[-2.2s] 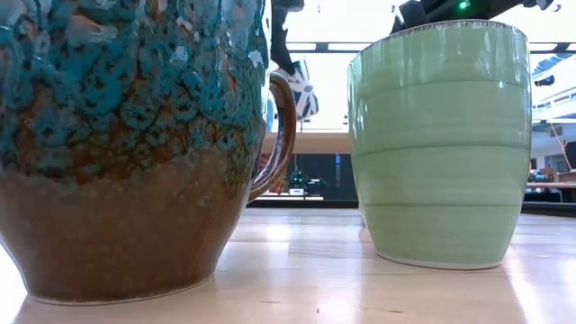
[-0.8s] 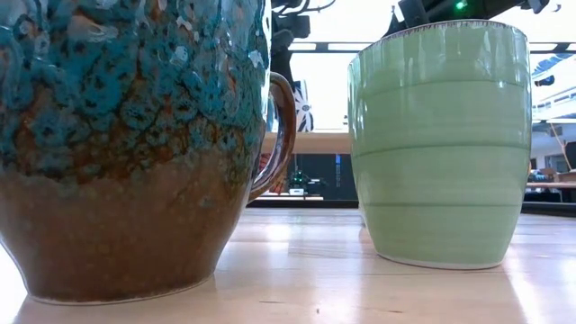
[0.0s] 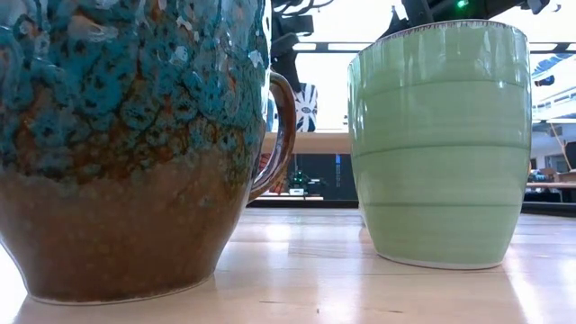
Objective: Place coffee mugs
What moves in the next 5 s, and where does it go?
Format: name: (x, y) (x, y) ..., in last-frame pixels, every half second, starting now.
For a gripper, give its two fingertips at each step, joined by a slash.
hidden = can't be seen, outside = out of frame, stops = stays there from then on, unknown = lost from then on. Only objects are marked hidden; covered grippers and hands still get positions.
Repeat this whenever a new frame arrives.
robot's left gripper: (297, 92)/(298, 92) (304, 86)/(306, 87) (296, 63)/(299, 61) (275, 54)/(276, 50) (243, 84)/(243, 79) (228, 107)/(226, 104) (224, 116)/(222, 111) (227, 108)/(226, 102) (226, 109)/(226, 103) (227, 107)/(227, 101) (224, 112)/(224, 106)
robot's right gripper: (356, 61)/(360, 63) (357, 67)/(361, 69) (350, 67)/(354, 68) (341, 64)/(344, 66) (323, 86)/(330, 87) (303, 101)/(321, 103) (305, 114)/(322, 116) (308, 113)/(324, 115) (304, 113)/(319, 118) (274, 83)/(287, 90) (254, 93)/(270, 92)

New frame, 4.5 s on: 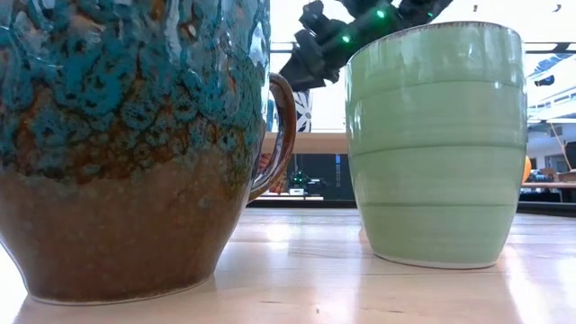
robot's left gripper: (227, 107)/(227, 101) (224, 112)/(224, 106) (224, 112)/(224, 105) (225, 112)/(224, 105) (225, 112)/(224, 105) (222, 116)/(220, 109) (216, 94)/(212, 86) (206, 91)/(202, 83) stops
robot's right gripper: (274, 83)/(287, 90) (254, 93)/(270, 92) (265, 114)/(283, 113) (273, 122)/(288, 120) (278, 126)/(292, 123) (262, 107)/(278, 103) (245, 68)/(261, 69) (230, 98)/(246, 93) (230, 109)/(242, 104) (237, 114)/(250, 109) (240, 115)/(253, 110)

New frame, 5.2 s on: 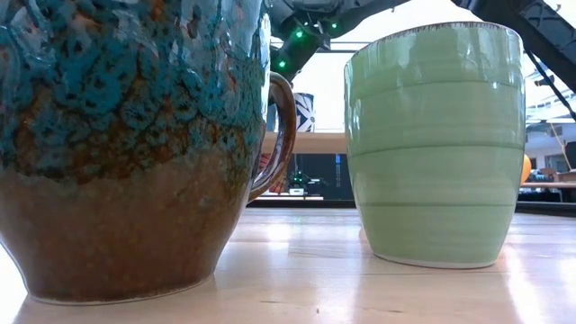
robot's left gripper: (206, 93)/(202, 84) (205, 94)/(201, 85) (193, 107)/(185, 100) (200, 102)/(193, 98) (204, 95)/(197, 91) (207, 92)/(200, 89) (213, 79)/(207, 79) (215, 77)/(209, 77) (213, 76)/(207, 73) (212, 78)/(206, 75) (210, 82)/(205, 79)
robot's right gripper: (241, 115)/(254, 110) (241, 105)/(253, 100) (260, 57)/(263, 65) (338, 73)/(339, 85) (410, 98)/(411, 102) (421, 100)/(428, 112) (407, 88)/(405, 111) (417, 131)/(403, 141) (390, 141)/(384, 147) (397, 141)/(393, 144) (389, 111)/(386, 113)

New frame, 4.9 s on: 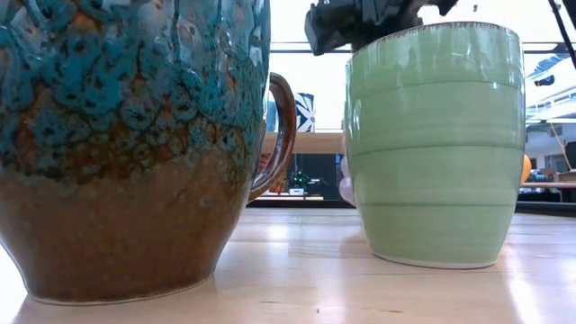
pink ribbed mug: (386, 164) (362, 128) (338, 92) (347, 105) (348, 110) stops
robot's right gripper: (393, 123)/(390, 125) (367, 64)/(365, 67) (343, 70)/(341, 72) (351, 91)/(350, 92) (347, 97)/(346, 98) (347, 100)/(347, 100) (346, 99)/(345, 100) (342, 98)/(341, 99) (344, 106)/(342, 106) (338, 104)/(336, 104) (334, 92)/(332, 89)

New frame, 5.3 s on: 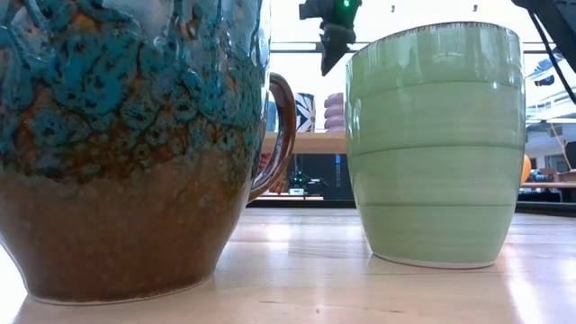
robot's right gripper: (323, 77)/(322, 71) (291, 86)/(290, 72) (290, 110)/(289, 104) (291, 120)/(291, 115) (296, 125)/(296, 119) (298, 126)/(298, 120) (297, 118)/(296, 111) (327, 114)/(326, 109) (347, 121)/(346, 115) (351, 117)/(351, 111) (347, 123)/(348, 117)

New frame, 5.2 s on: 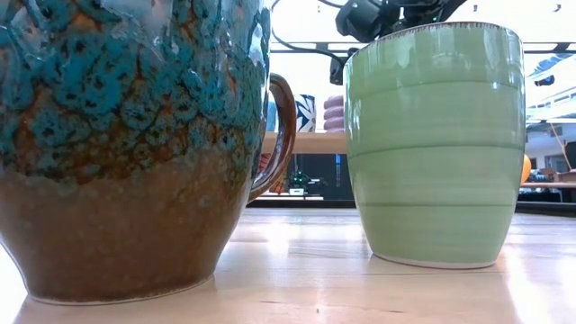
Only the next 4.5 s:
robot's left gripper: (211, 84)/(207, 82) (211, 84)/(207, 82) (211, 86)/(206, 84) (185, 72)/(169, 55) outside outside outside outside outside outside
robot's right gripper: (347, 123)/(348, 117) (345, 122)/(346, 117) (331, 108)/(332, 102) (336, 88)/(337, 83) (355, 84)/(356, 79) (373, 53)/(375, 52) (387, 31)/(388, 33) (387, 24)/(389, 29) (396, 52)/(398, 55) (414, 51)/(415, 56)

